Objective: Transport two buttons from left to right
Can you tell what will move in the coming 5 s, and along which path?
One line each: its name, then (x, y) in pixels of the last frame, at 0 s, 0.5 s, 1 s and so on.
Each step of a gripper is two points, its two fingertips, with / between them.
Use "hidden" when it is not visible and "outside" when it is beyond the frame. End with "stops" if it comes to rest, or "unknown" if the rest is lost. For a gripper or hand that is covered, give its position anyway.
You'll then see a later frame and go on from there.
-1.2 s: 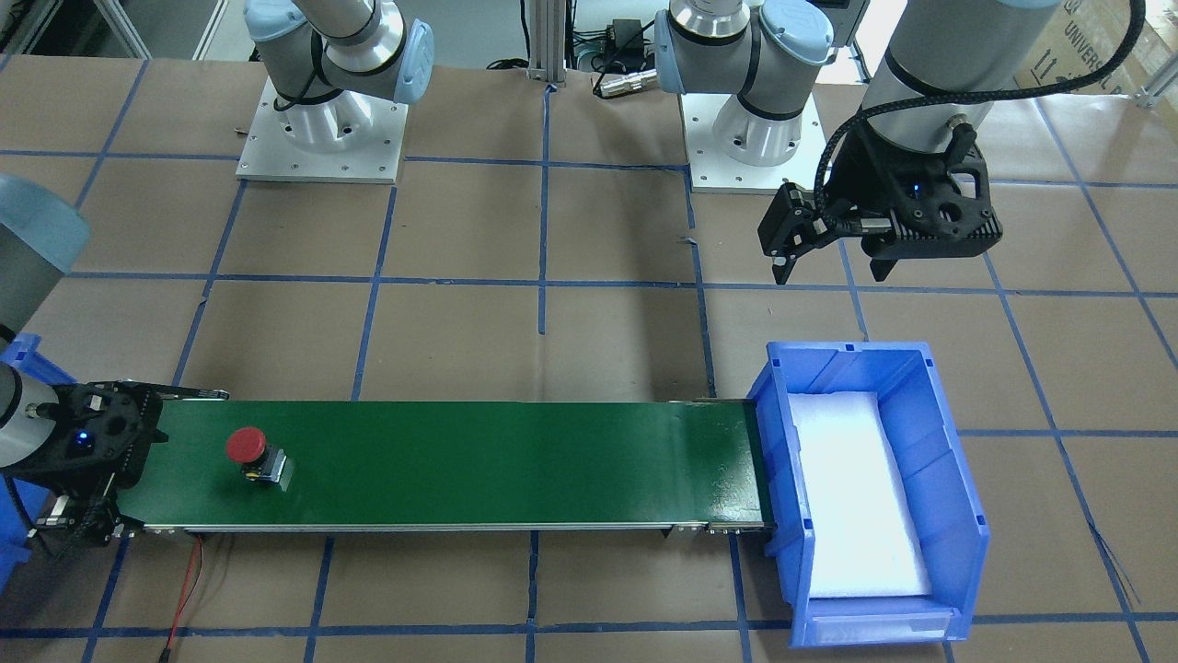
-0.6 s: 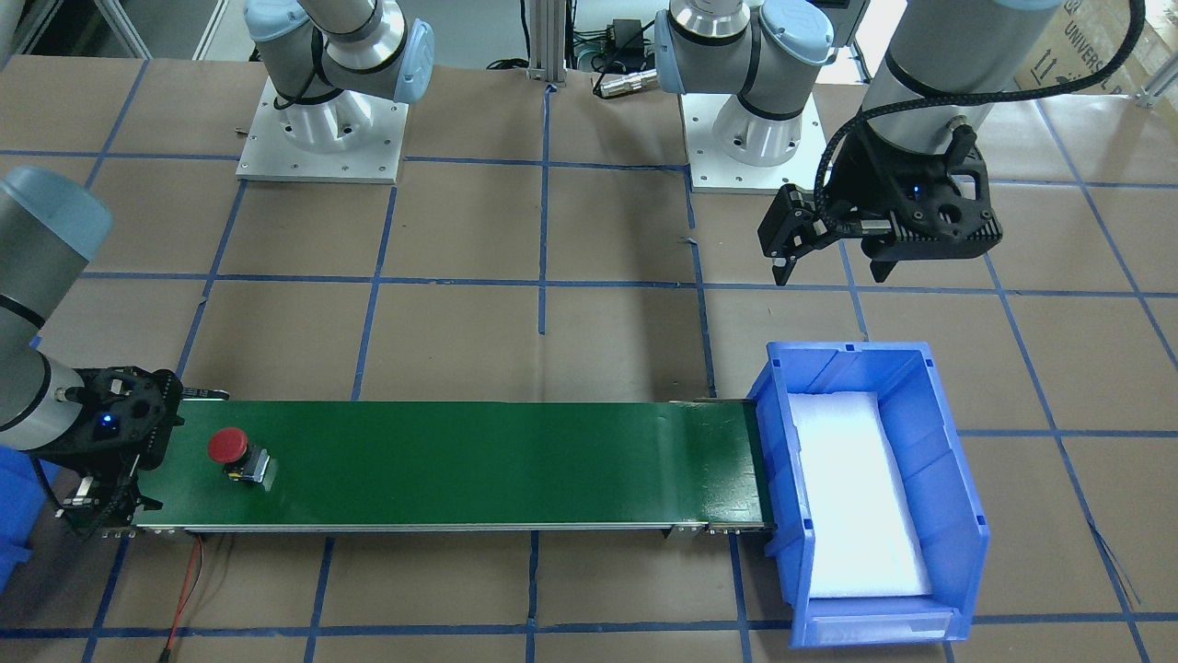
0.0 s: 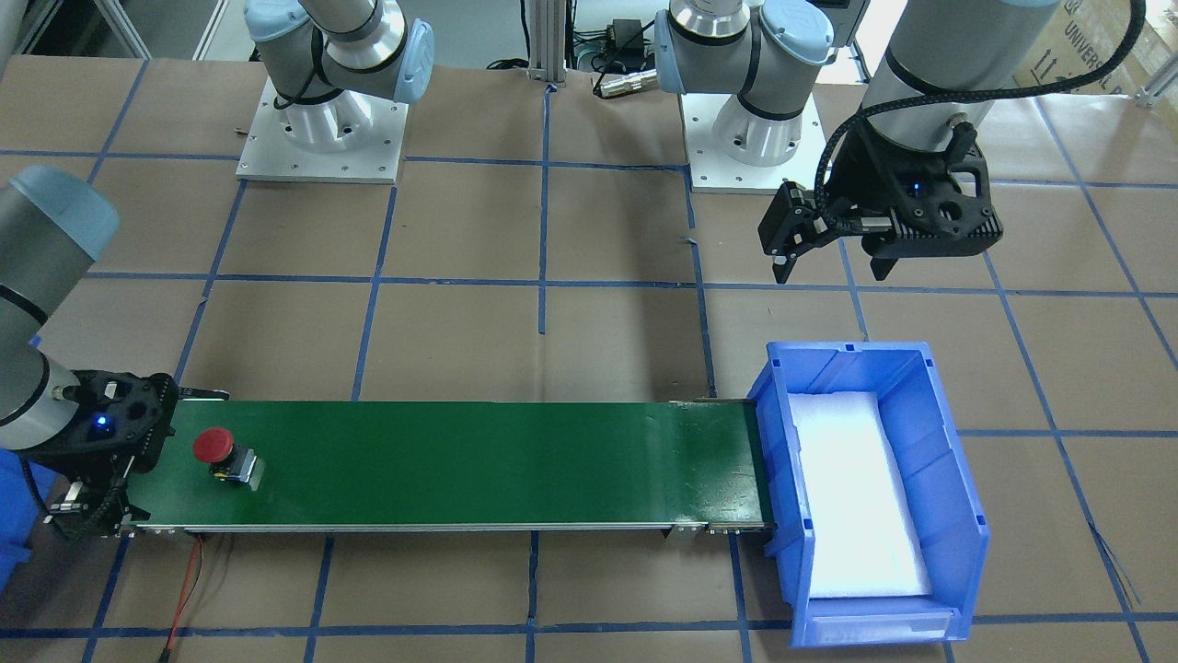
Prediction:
red push button: (228, 457) (216, 457) (204, 457) (194, 459) (183, 461) (163, 465) hidden hidden hidden hidden hidden
robot's left gripper: (867, 279)/(780, 280) (867, 281)/(780, 282) (872, 288)/(784, 290) (875, 255)/(786, 255) (867, 255)/(779, 255) (867, 276)/(779, 276) (874, 272)/(785, 272) (875, 272)/(786, 273) (872, 280)/(784, 281) stops
robot's right gripper: (136, 440)/(105, 520) (141, 440)/(110, 519) (144, 436)/(114, 515) (153, 434)/(124, 513) (154, 435)/(126, 513) (144, 457)/(128, 503) (53, 466)/(34, 505) outside outside outside outside

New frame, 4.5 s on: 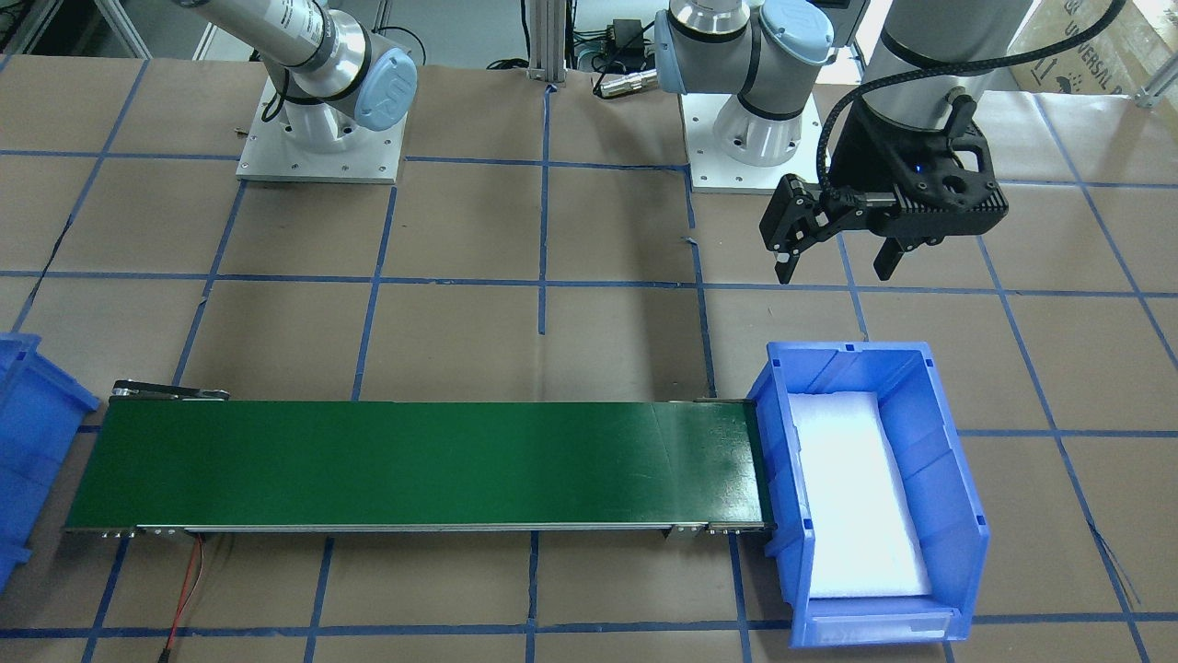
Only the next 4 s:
robot's left gripper: (871, 280)/(783, 281) (875, 282)/(786, 283) (869, 280)/(782, 281) (853, 276)/(769, 277) (851, 267)/(767, 268) (856, 284)/(772, 286) stops
robot's right gripper: outside outside outside (74, 290)/outside (294, 264)/(210, 331) (339, 271)/(240, 313) (338, 282)/(233, 301) (340, 284)/(236, 299) (343, 292)/(241, 308)

